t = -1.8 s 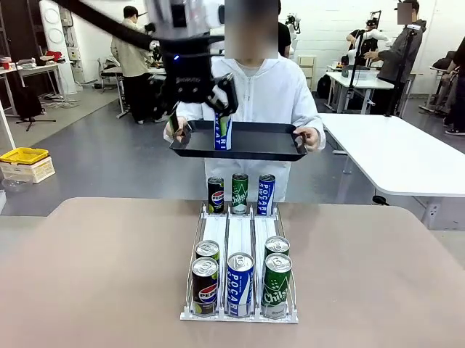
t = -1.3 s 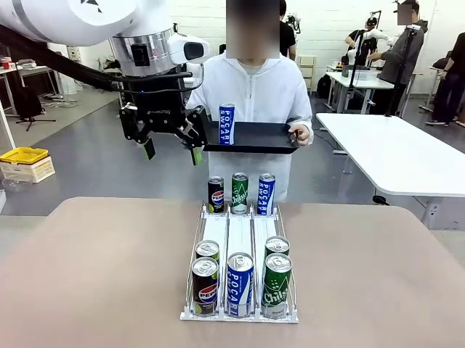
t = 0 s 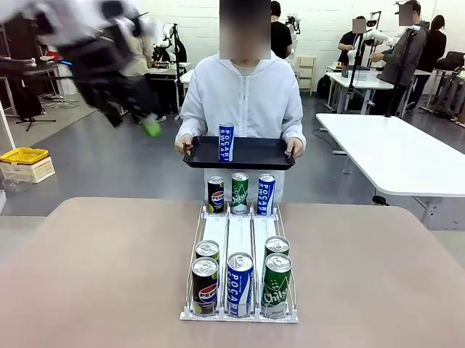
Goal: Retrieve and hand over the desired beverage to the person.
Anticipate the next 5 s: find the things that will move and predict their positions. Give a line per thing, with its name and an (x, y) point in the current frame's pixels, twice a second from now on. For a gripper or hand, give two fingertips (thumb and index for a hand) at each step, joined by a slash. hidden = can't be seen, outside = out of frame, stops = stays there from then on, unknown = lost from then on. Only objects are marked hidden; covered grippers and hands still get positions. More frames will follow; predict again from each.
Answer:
green Chilsung Cider can: (240, 194) (240, 194) (240, 194) (240, 194) (240, 193) (241, 182) (246, 136) (247, 121) (246, 131) (241, 175) (240, 193)
hand on the right: (288, 152)/(293, 157) (290, 149)/(295, 156) (292, 146)/(297, 155) (254, 150)/(258, 156) (242, 172)/(231, 173) (245, 161)/(233, 162) (251, 112)/(238, 114) (254, 96)/(240, 97) (251, 107)/(238, 107) (247, 155)/(234, 157) (245, 173)/(232, 174)
robot's left gripper: (162, 137)/(128, 131) (57, 111)/(51, 112) (49, 109)/(44, 114) stops

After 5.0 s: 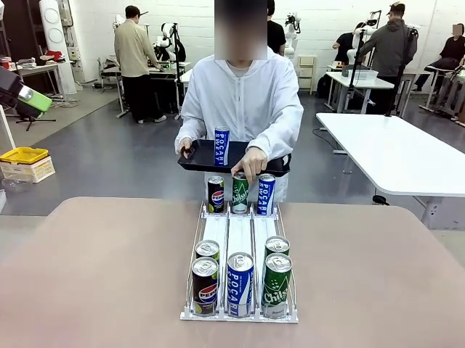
black serving tray: (235, 157) (234, 158) (232, 157) (232, 157) (236, 155) (240, 153) stops
blue Pocari Sweat can: (222, 146) (220, 146) (219, 146) (219, 147) (223, 144) (227, 142) stops
hand on the right: (245, 173)/(232, 174) (280, 145)/(284, 158) (283, 150)/(286, 162) (283, 149)/(286, 162) (285, 145)/(290, 159) (287, 142)/(294, 157) (287, 141)/(294, 156) (288, 141)/(294, 155) outside outside outside
robot's right gripper: outside outside (427, 210)/(386, 214) (369, 223)/(323, 219) (347, 225)/(303, 219) (349, 223)/(304, 216) (342, 229)/(297, 224) (311, 245)/(268, 245) (305, 253)/(263, 254) (301, 264)/(259, 265) (302, 268)/(259, 268)

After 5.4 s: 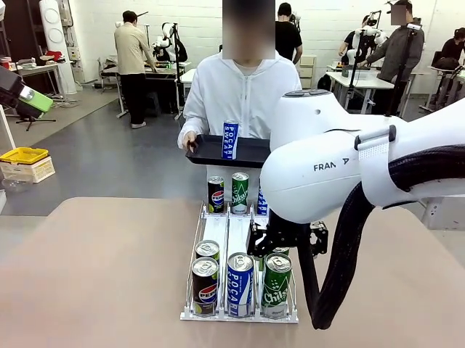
black serving tray: (243, 152) (243, 152) (242, 152) (242, 153) (242, 153) (242, 153) (242, 152) (240, 148) (237, 144) (235, 156) (232, 170)
blue Pocari Sweat can: (230, 140) (230, 140) (230, 140) (230, 140) (230, 141) (230, 141) (230, 139) (229, 136) (223, 130) (218, 141) (213, 156)
green Chilsung Cider can: (276, 286) (276, 286) (277, 286) (277, 286) (278, 286) (282, 280) (295, 241) (294, 174) (291, 143) stops
green Chilsung Cider can: (275, 267) (275, 267) (275, 267) (275, 267) (275, 267) (275, 270) (273, 283) (278, 286) stops
hand on the left: (192, 141)/(193, 152) (192, 142)/(193, 152) (192, 142)/(192, 152) (192, 143)/(192, 152) (192, 143)/(192, 152) (192, 143)/(192, 152) (191, 142)/(191, 152) (188, 138)/(189, 148) (181, 132)/(182, 144) (170, 142)/(172, 156) (161, 155)/(163, 171)
hand on the right: outside outside outside outside outside outside outside outside (297, 136)/(302, 148) (305, 147)/(305, 162) (305, 157)/(303, 177)
robot's right gripper: (303, 269)/(261, 269) (308, 275)/(265, 273) (304, 273)/(262, 271) (287, 275)/(270, 274) (278, 277)/(277, 277) (292, 277)/(266, 274) (316, 233)/(285, 232) (312, 153)/(277, 151) (308, 133)/(279, 129) stops

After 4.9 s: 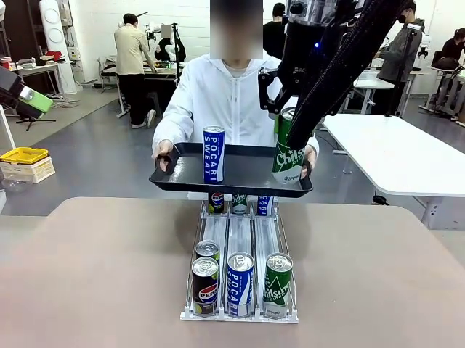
green Chilsung Cider can: (290, 146) (290, 146) (290, 146) (289, 146) (287, 146) (279, 138) (274, 135) (269, 145) (265, 155) (263, 160) (263, 161)
robot's right gripper: (308, 135)/(278, 132) (308, 135)/(278, 132) (308, 135)/(278, 132) (308, 135)/(278, 132) (307, 137)/(277, 134) (294, 127)/(268, 122) (287, 125)/(263, 121) (280, 136)/(258, 133) (274, 147)/(253, 143) (275, 152)/(253, 149) (274, 152)/(252, 150)

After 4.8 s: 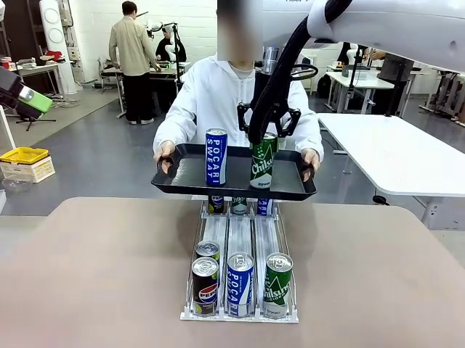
black serving tray: (235, 172) (235, 172) (236, 175) (236, 171) (235, 157) (237, 143) (249, 140) (269, 138) (314, 142) (356, 147) (383, 150)
blue Pocari Sweat can: (216, 157) (216, 157) (218, 162) (217, 158) (218, 144) (222, 130) (238, 128) (262, 127) (312, 130) (353, 135) hidden
green Chilsung Cider can: (263, 160) (262, 161) (264, 166) (263, 162) (261, 147) (260, 133) (272, 128) (295, 124) hidden hidden hidden
hand on the left: (164, 155)/(165, 173) (164, 155)/(165, 173) (167, 158)/(167, 176) (167, 155)/(168, 172) (170, 141)/(171, 157) (178, 129)/(179, 143) (195, 130)/(196, 142) (217, 133)/(219, 145) (279, 137)/(280, 148) (336, 141)/(335, 149) (370, 151)/(368, 159)
hand on the right: (306, 161)/(305, 179) (306, 161)/(305, 179) (307, 164)/(306, 183) (306, 161)/(305, 179) (303, 148)/(301, 165) (295, 135)/(295, 149) (300, 130)/(302, 143) (314, 127)/(318, 138) outside outside outside
robot's right gripper: (265, 152)/(262, 152) (280, 150)/(246, 146) (282, 150)/(246, 146) (283, 149)/(246, 145) (314, 119)/(269, 115) (354, 148)/(306, 147) (359, 157)/(311, 154) stops

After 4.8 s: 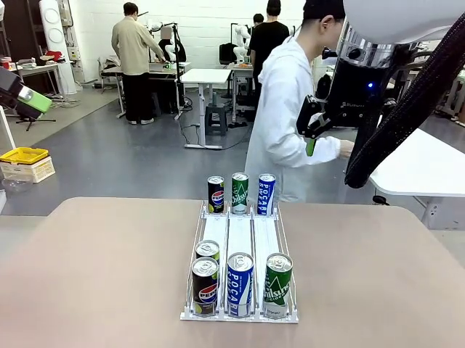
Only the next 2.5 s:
black serving tray: (378, 149) (390, 153) (403, 157) (407, 158) stops
hand on the left: (357, 146)/(355, 154) (389, 159)/(387, 168) (421, 173)/(419, 181) (428, 177)/(429, 184) stops
robot's right gripper: (358, 157)/(310, 154) (371, 119)/(326, 114) (427, 120)/(412, 106) outside outside outside

